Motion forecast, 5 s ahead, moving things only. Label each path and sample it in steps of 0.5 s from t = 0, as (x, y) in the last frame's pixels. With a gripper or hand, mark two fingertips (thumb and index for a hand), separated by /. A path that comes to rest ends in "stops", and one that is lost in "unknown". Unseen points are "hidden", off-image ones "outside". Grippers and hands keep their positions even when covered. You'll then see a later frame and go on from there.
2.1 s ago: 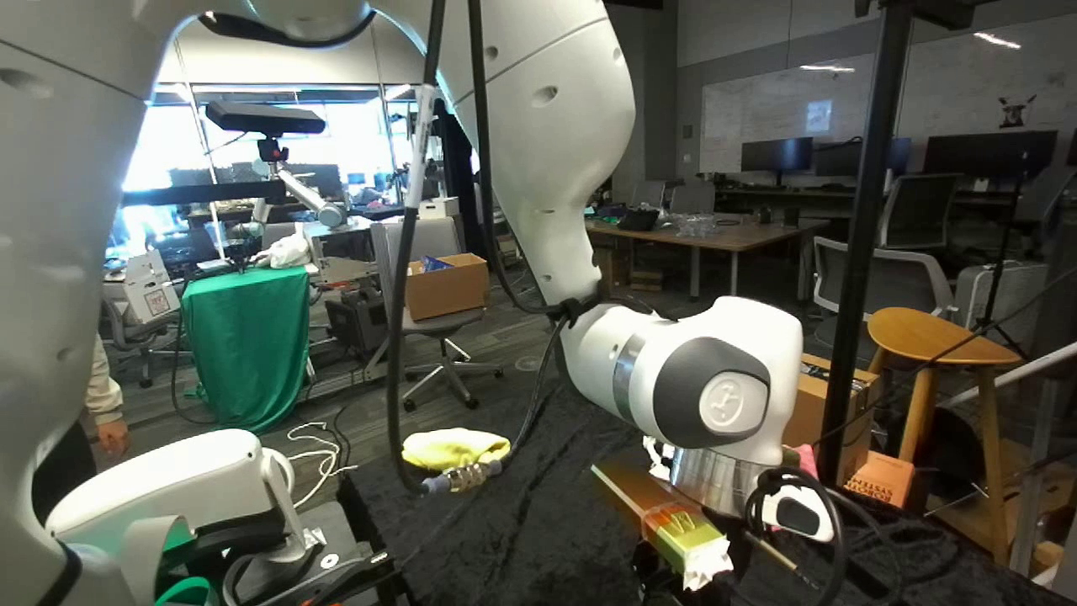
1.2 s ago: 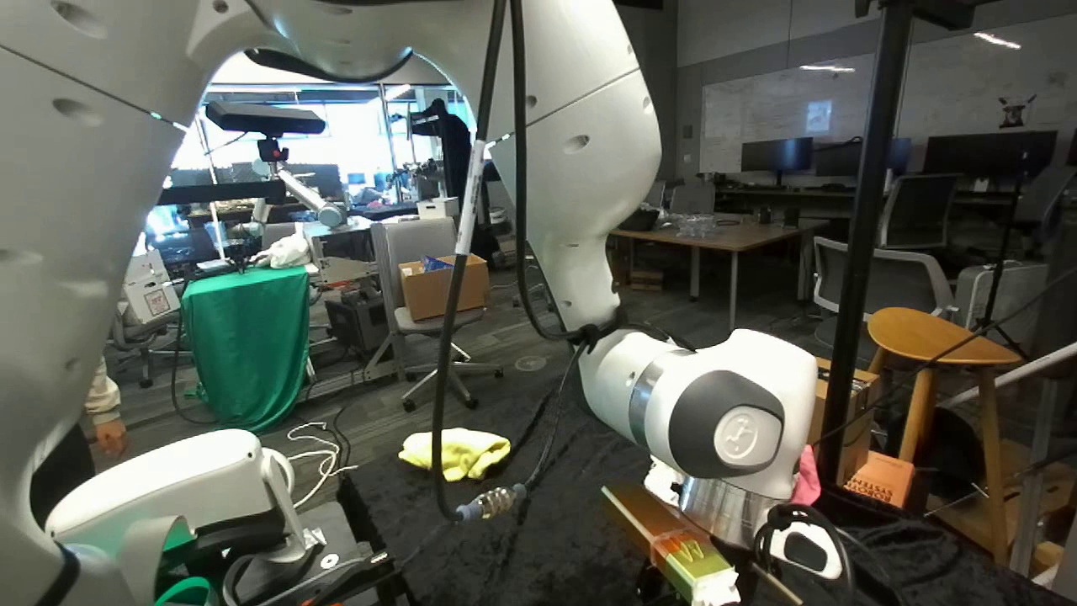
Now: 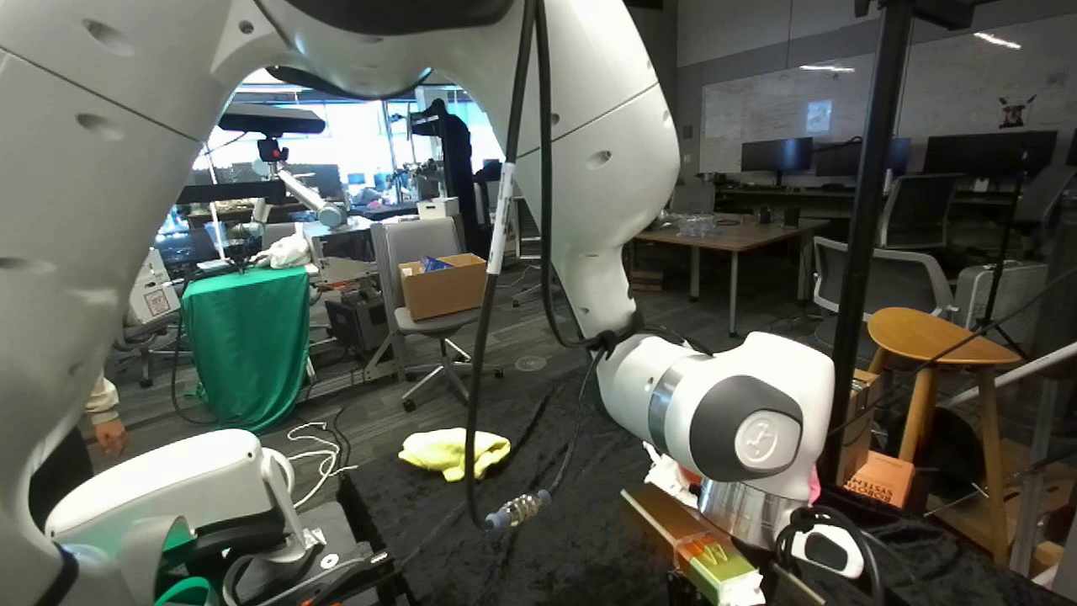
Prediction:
pale green cloth: hidden (689, 599) (729, 552) (713, 467) (703, 439) (694, 427) (684, 414) (670, 423) (654, 435) (640, 446) (640, 446)
human hand on the right: outside outside outside (88, 338)/(109, 345) (94, 346)/(120, 354) (101, 356)/(133, 365) (108, 366)/(146, 376) (104, 362)/(140, 371) (97, 356)/(131, 364) (91, 350)/(123, 357) (89, 348)/(123, 355)
gripper: outside outside (731, 531)/(725, 528) (710, 437)/(706, 435) (695, 373)/(690, 372) (683, 367)/(679, 366) (685, 387)/(678, 385) (714, 400)/(676, 389) (728, 401)/(676, 387) (697, 414)/(646, 400) (616, 421)/(566, 412)

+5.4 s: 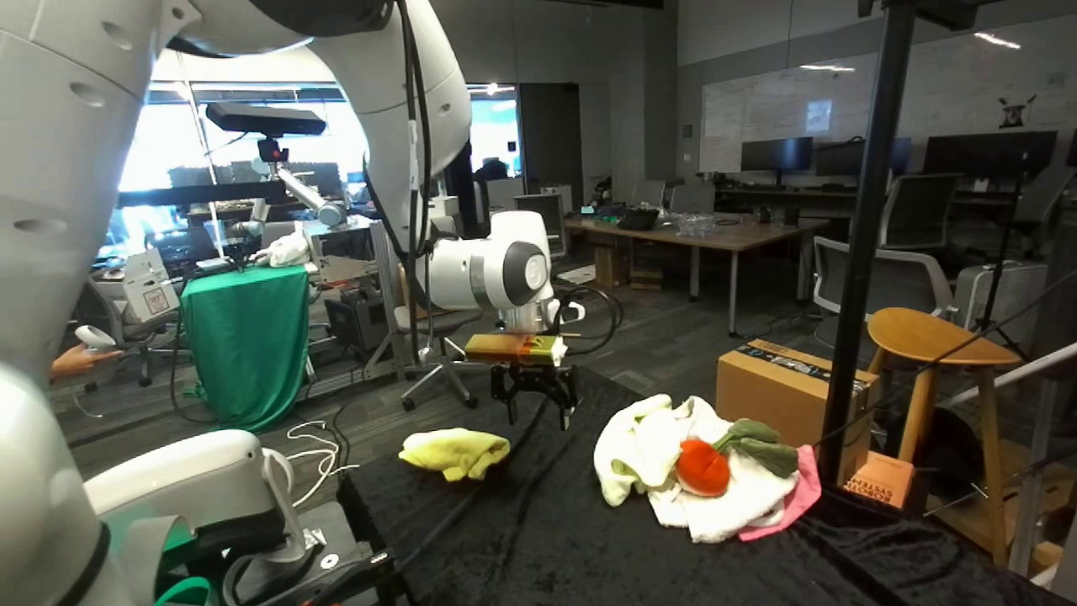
human hand on the right: (88, 347)/(123, 353) (87, 344)/(118, 349) (99, 329)/(124, 329) (98, 335)/(122, 336) (105, 342)/(135, 344) (114, 340)/(146, 345) (112, 335)/(143, 340) (110, 337)/(140, 343) (108, 338)/(137, 344) (105, 337)/(135, 343) (102, 329)/(132, 336)
gripper: (564, 426)/(517, 421) (536, 447)/(489, 442) (502, 443)/(453, 446) (490, 432)/(443, 445) (496, 428)/(452, 446) (507, 436)/(462, 449) (515, 430)/(470, 439) (521, 429)/(475, 437) (515, 434)/(469, 442) (501, 438)/(460, 445) (489, 444)/(474, 447)

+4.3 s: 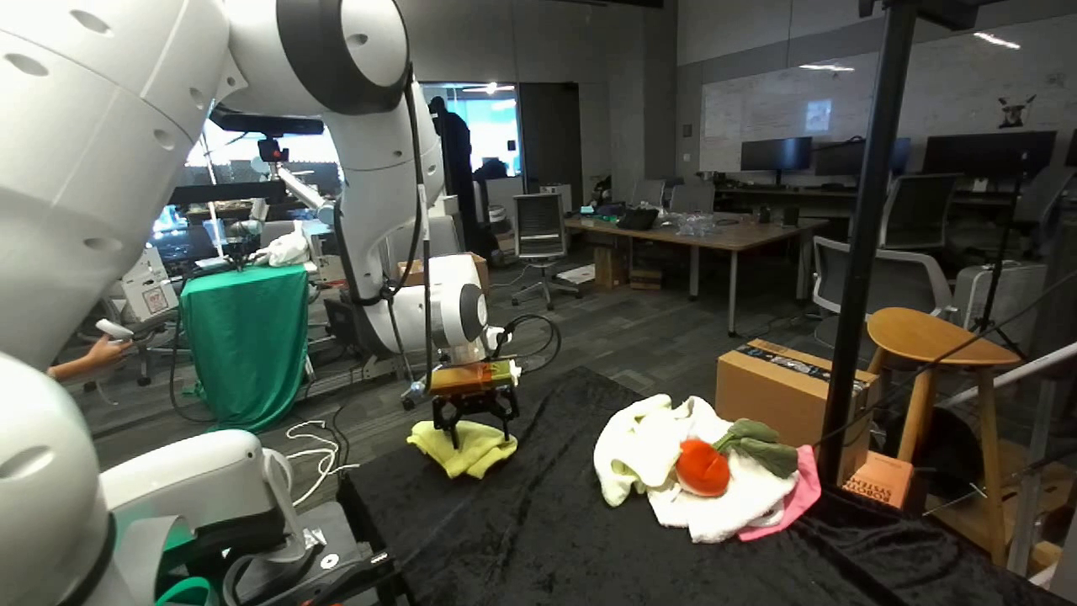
yellow cloth: (461, 446) (463, 446) (463, 446) (482, 411) (541, 377) (622, 364) (666, 375) (667, 395) (672, 413) (676, 427) (676, 427)
human hand on the left: outside outside outside (82, 415)/(78, 428) (90, 427)/(84, 441) (89, 436)/(82, 449) stops
human hand on the right: (106, 337)/(135, 343) (104, 335)/(134, 342) (98, 316)/(128, 323) (89, 303)/(122, 306) (89, 314)/(121, 316) (98, 334)/(130, 337) (102, 351)/(135, 356) (98, 359)/(133, 364) (94, 360)/(132, 367) (91, 360)/(131, 369) outside
gripper: (505, 436)/(459, 444) (493, 442)/(469, 447) (484, 441)/(479, 442) (493, 403)/(488, 403) (548, 360)/(543, 360) (642, 346)/(636, 346) (678, 364)/(673, 363) (674, 387)/(669, 386) (689, 414)/(684, 413) (696, 421)/(665, 417) (698, 404)/(645, 401)

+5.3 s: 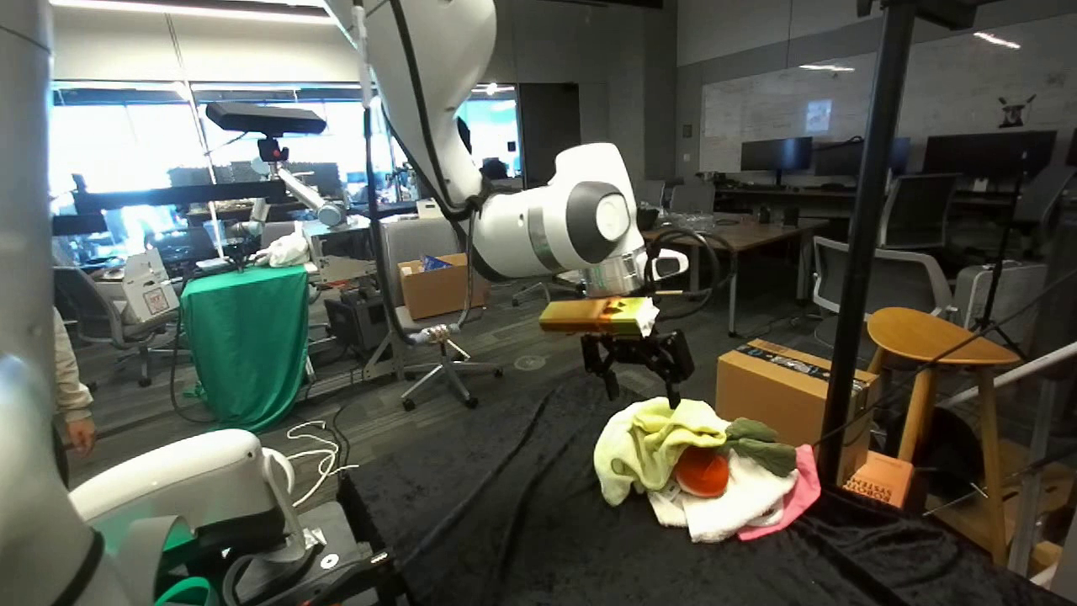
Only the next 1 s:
gripper: (675, 404)/(618, 398) (616, 416)/(549, 405) (587, 397)/(513, 388)

